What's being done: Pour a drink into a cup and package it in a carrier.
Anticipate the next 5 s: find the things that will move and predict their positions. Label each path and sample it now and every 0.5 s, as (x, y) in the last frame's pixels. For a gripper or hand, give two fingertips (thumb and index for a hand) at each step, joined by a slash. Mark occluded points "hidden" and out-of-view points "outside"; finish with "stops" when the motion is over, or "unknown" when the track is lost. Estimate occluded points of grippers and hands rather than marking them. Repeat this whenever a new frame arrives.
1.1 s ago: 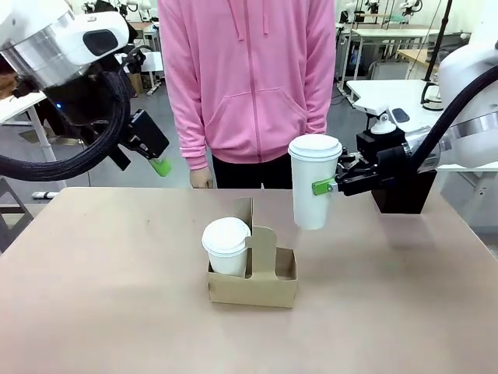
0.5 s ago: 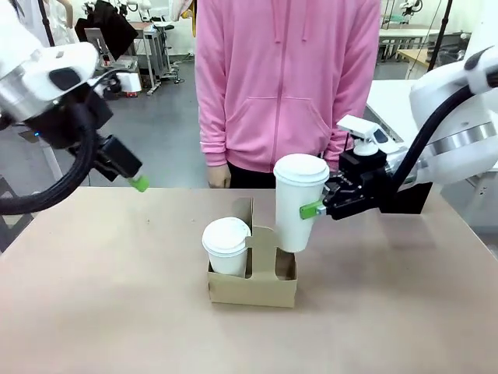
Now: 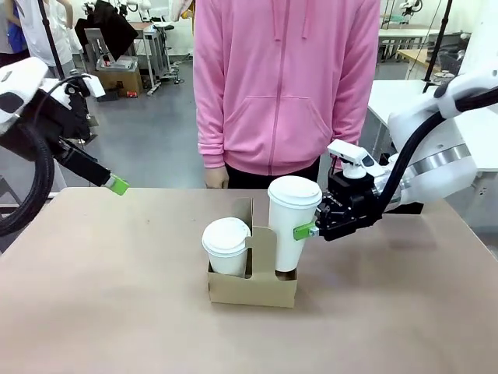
white lidded paper cup: (292, 222) (289, 230) (287, 239) (286, 251) (286, 256) stops
hand on the left: (225, 189)/(219, 193) (221, 189)/(214, 193) (217, 189)/(211, 193) (216, 189)/(210, 193) (216, 189)/(210, 193) (216, 189)/(210, 193) (217, 188)/(211, 193) (220, 188)/(213, 192) (224, 188)/(218, 192) (240, 195)/(231, 202) (264, 207)/(251, 218)
hand on the right: outside outside (314, 187)/(321, 191) (313, 186)/(320, 190) (312, 185)/(319, 189) (312, 186)/(319, 189) (312, 187)/(319, 189) (315, 187)/(322, 189) (319, 187)/(326, 189) (317, 181)/(323, 184) (312, 171)/(315, 177)
robot's right gripper: (275, 214)/(293, 232) (273, 217)/(290, 236) (270, 231)/(288, 249) (270, 246)/(289, 264) (270, 250)/(290, 271) (278, 237)/(300, 261) (329, 216)/(347, 239) (432, 210)/(431, 222) (451, 210)/(441, 220) stops

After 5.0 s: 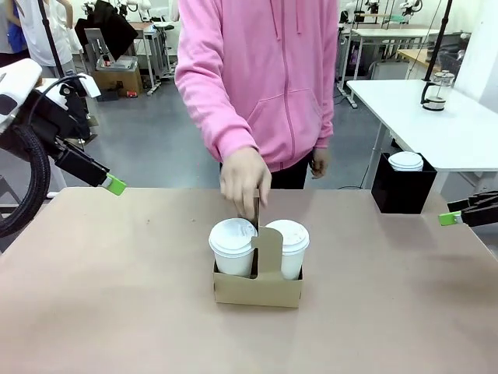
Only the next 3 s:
white lidded paper cup: (286, 257) (291, 225) (300, 177) hidden (437, 87) hidden hidden
white lidded paper cup: (234, 256) (245, 223) (299, 142) (377, 91) (421, 89) (443, 95) (444, 96)
brown cardboard cup carrier: (258, 266) (265, 236) (305, 157) (380, 101) (433, 96) (451, 100) (451, 100)
hand on the left: (264, 207)/(251, 218) (277, 191)/(268, 203) (329, 110)/(320, 114) (400, 64)/(394, 67) (448, 67)/(442, 69) (463, 75)/(462, 73) (459, 75)/(465, 66)
hand on the right: (312, 171)/(315, 177) (295, 161)/(296, 165) outside outside outside outside outside

